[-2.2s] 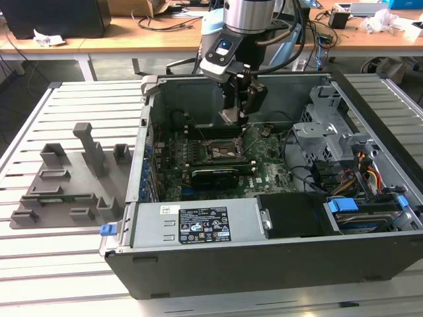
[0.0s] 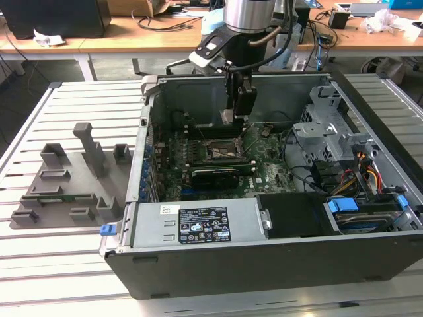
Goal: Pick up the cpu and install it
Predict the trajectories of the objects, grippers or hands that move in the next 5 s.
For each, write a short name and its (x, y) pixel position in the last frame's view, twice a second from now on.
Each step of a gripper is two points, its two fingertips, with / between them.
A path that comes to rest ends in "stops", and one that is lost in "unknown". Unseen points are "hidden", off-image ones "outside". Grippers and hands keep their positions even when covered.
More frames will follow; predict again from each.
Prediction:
silver square CPU: (232, 116) (232, 117) (232, 118) (232, 118) (232, 119) (232, 121) (232, 122) stops
gripper: (236, 129)/(232, 115) (236, 129)/(232, 116) (236, 129)/(232, 116) (236, 130)/(232, 117) (236, 132)/(232, 119) (236, 133)/(232, 120) (236, 134)/(232, 121) stops

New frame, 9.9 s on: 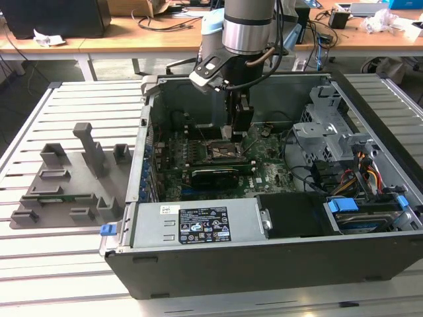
silver square CPU: (231, 132) (231, 133) (231, 133) (231, 133) (231, 134) (230, 134) (228, 135) (226, 135) stops
gripper: (236, 144)/(232, 131) (236, 144)/(232, 131) (236, 145)/(232, 132) (235, 146)/(232, 133) (235, 146)/(231, 133) (235, 146)/(231, 133) (235, 147)/(231, 134) (230, 148)/(226, 135) stops

